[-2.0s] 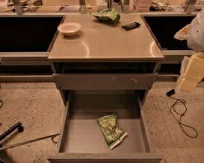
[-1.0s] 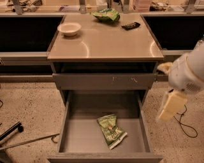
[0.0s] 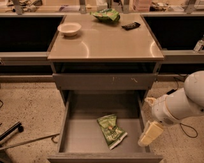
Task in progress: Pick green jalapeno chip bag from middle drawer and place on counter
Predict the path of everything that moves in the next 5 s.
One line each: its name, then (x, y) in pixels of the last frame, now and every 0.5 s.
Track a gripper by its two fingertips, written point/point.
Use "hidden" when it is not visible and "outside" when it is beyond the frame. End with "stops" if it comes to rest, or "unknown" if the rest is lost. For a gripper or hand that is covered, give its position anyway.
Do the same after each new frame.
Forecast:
robot gripper: (141, 145)/(145, 100) (130, 144)/(138, 106) (110, 145)/(123, 120) (108, 139)/(120, 117) (105, 133)/(116, 114) (102, 129)/(112, 115) (103, 124)/(112, 114) (106, 126)/(114, 116) (108, 128)/(117, 119) (111, 129)/(118, 120) (112, 127)/(117, 121)

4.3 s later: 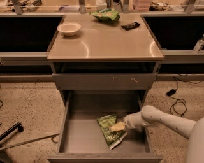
green Kettle jalapeno chip bag: (112, 131) (113, 130) (114, 129) (114, 123) (113, 106) (112, 94) (111, 83) (110, 67) (110, 53) (109, 47) (108, 39)
robot gripper: (110, 130)/(119, 120) (112, 128)/(118, 121) (113, 126)/(116, 122) (114, 118)/(115, 117) (112, 101)/(114, 100) (111, 89)/(113, 88) (111, 78)/(113, 76) (111, 59)/(113, 58) (112, 46)/(114, 44) (111, 40)/(112, 38) (109, 33)/(111, 32)

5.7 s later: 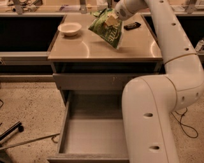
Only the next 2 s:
green Kettle jalapeno chip bag: (108, 29) (111, 39) (109, 43) stops
robot gripper: (106, 24)/(108, 22) (109, 34)/(111, 32) (106, 44)/(108, 39) (106, 44)/(110, 36) (105, 45)/(112, 33)

